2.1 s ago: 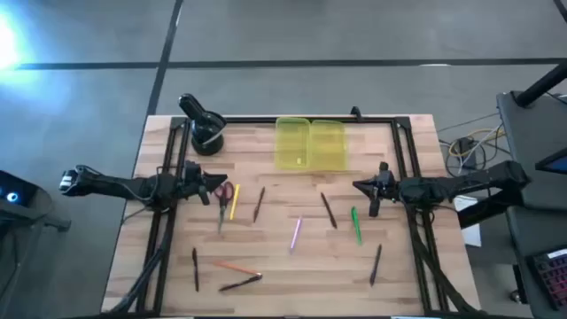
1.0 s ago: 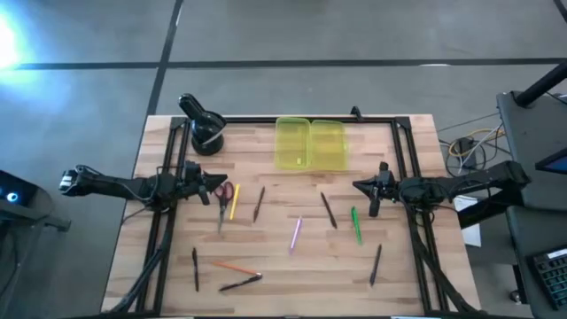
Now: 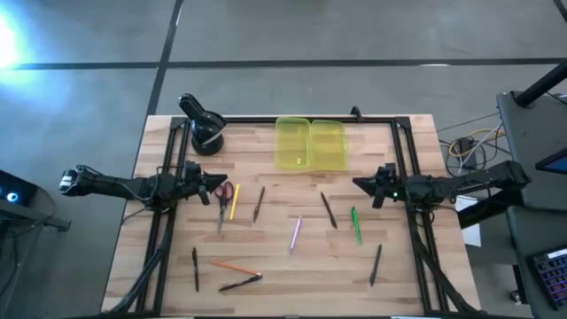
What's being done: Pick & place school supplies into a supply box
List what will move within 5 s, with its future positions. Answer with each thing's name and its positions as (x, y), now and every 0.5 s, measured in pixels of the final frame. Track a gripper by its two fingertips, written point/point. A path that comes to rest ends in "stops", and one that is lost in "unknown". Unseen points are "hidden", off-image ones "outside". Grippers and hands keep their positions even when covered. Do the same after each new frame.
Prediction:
robot's left gripper: (228, 179)/(228, 179) (228, 179)/(228, 179) (227, 172)/(227, 172) (221, 166)/(221, 166) (205, 137)/(205, 137) (224, 141)/(224, 141) (230, 160)/(230, 160) (215, 177)/(215, 177) (214, 194)/(214, 194) (209, 195)/(215, 198) (208, 194)/(214, 198)
robot's right gripper: (352, 179)/(352, 179) (357, 167)/(357, 167) (382, 146)/(381, 146) (386, 136)/(386, 136) (402, 117)/(402, 117) (377, 131)/(377, 130) (366, 147)/(367, 146) (357, 173)/(361, 171) (349, 186)/(354, 182) (338, 194)/(347, 189) (331, 207)/(339, 201)

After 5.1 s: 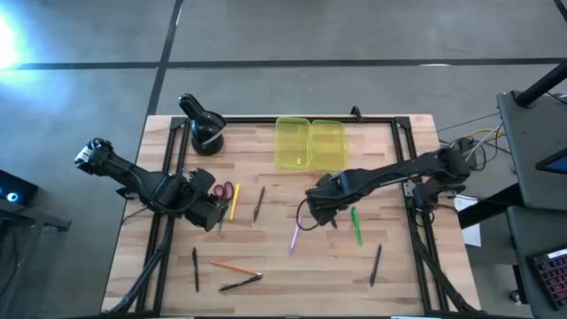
black pen: (329, 210) (329, 210) (329, 210) (331, 210) (321, 205) (298, 176) (296, 137) (303, 132) (302, 139) (304, 143) (305, 146)
robot's right gripper: (330, 208)/(337, 202) (321, 208)/(328, 203) (326, 211)/(332, 206) (330, 208)/(332, 207) (319, 209)/(320, 208) (289, 170)/(290, 170) (294, 128)/(294, 128) (302, 128)/(303, 128) (300, 139)/(301, 138) (302, 140)/(303, 140) (304, 142)/(305, 142)

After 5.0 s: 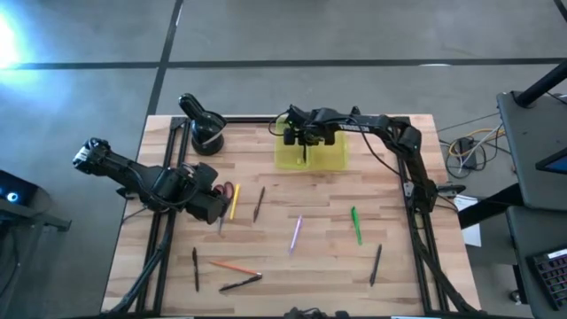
black pen: (196, 269) (196, 269) (196, 269) (196, 269) (196, 269) (196, 269) (196, 269) (196, 270) (199, 266) (209, 246) (244, 192)
robot's left gripper: (213, 187)/(219, 192) (213, 188)/(220, 192) (213, 188)/(220, 193) (215, 191)/(222, 195) (214, 234)/(217, 241) (197, 276)/(192, 284) (196, 258)/(189, 262) (196, 258)/(192, 261) (193, 261)/(192, 261) (205, 238)/(205, 238) (248, 188)/(248, 188)
robot's right gripper: (304, 142)/(305, 142) (302, 145)/(306, 146) (302, 140)/(307, 140) (299, 140)/(302, 138) (316, 170)/(318, 166) (343, 194)/(344, 191) (350, 202)/(351, 200) (350, 203)/(351, 201) (350, 203)/(350, 201) (344, 197)/(344, 195) (340, 192)/(341, 191)

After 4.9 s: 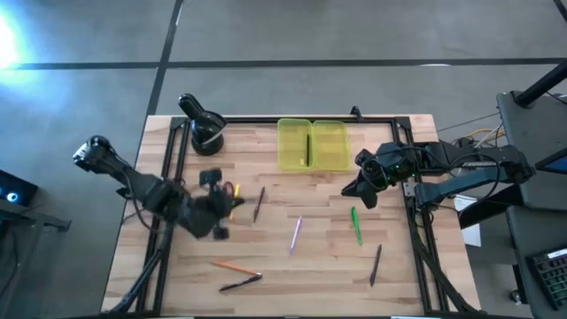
black pen: (240, 197) (259, 173) (278, 160) (297, 152) (303, 149) stops
robot's left gripper: (244, 198)/(244, 199) (263, 178)/(263, 178) (279, 174)/(279, 174) (301, 161)/(301, 161) (306, 149)/(306, 149) (300, 155)/(300, 155) (301, 152)/(301, 152) (300, 152)/(302, 152) (302, 154)/(304, 153) stops
robot's right gripper: (341, 194)/(342, 192) (337, 189)/(337, 187) (338, 182)/(338, 179) (354, 167)/(355, 165) (358, 168)/(359, 167) stops

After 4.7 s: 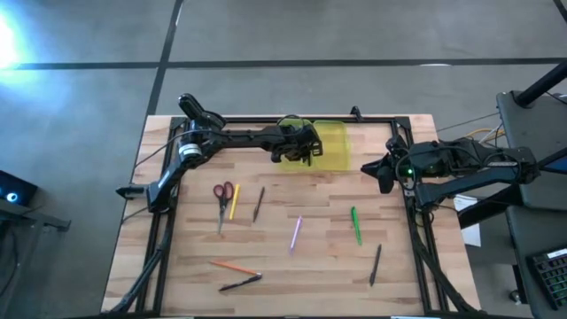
yellow pen: (235, 202) (235, 202) (235, 202) (235, 202) (235, 202) (235, 202) (235, 202) (235, 202) (237, 203) (246, 202) (256, 194)
robot's left gripper: (303, 155)/(305, 154) (304, 154)/(309, 152) (302, 136)/(309, 135) (289, 145)/(297, 147) (251, 188)/(256, 191) (233, 205)/(239, 208) (222, 210)/(229, 211) (230, 213)/(237, 215) (231, 216)/(232, 216) (238, 219)/(238, 219) (255, 202)/(255, 202)
robot's right gripper: (361, 169)/(362, 168) (361, 170)/(362, 168) (361, 170)/(362, 168) (360, 170)/(361, 168) (354, 173)/(355, 172) (343, 189)/(344, 187) (338, 192)/(340, 191) (335, 190)/(336, 189) (334, 190)/(336, 189) (333, 190)/(335, 188) (319, 183)/(318, 178)

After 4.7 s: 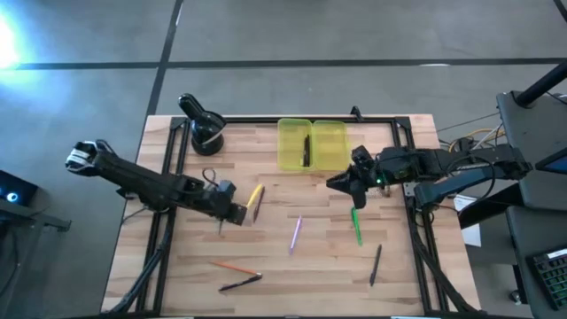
yellow pen: (251, 201) (260, 189) (269, 177) (273, 169) (272, 162) (270, 155) (268, 148) (266, 154) (267, 159) (276, 160) (285, 149)
robot's left gripper: (244, 215)/(244, 215) (260, 193)/(260, 193) (267, 190)/(267, 190) (269, 189)/(269, 189) (269, 179)/(269, 179) (269, 175)/(269, 175) (268, 168)/(268, 168) (269, 172)/(269, 172) (269, 175)/(269, 175) (265, 170)/(267, 171) (264, 170)/(266, 171)
robot's right gripper: (326, 184)/(326, 182) (309, 183)/(309, 178) (287, 185)/(283, 177) (276, 180)/(273, 170) (276, 153)/(280, 149) (267, 151)/(270, 150) (269, 148)/(273, 148) (267, 145)/(270, 145) (262, 151)/(263, 151) (273, 151)/(273, 151) (287, 134)/(288, 134)

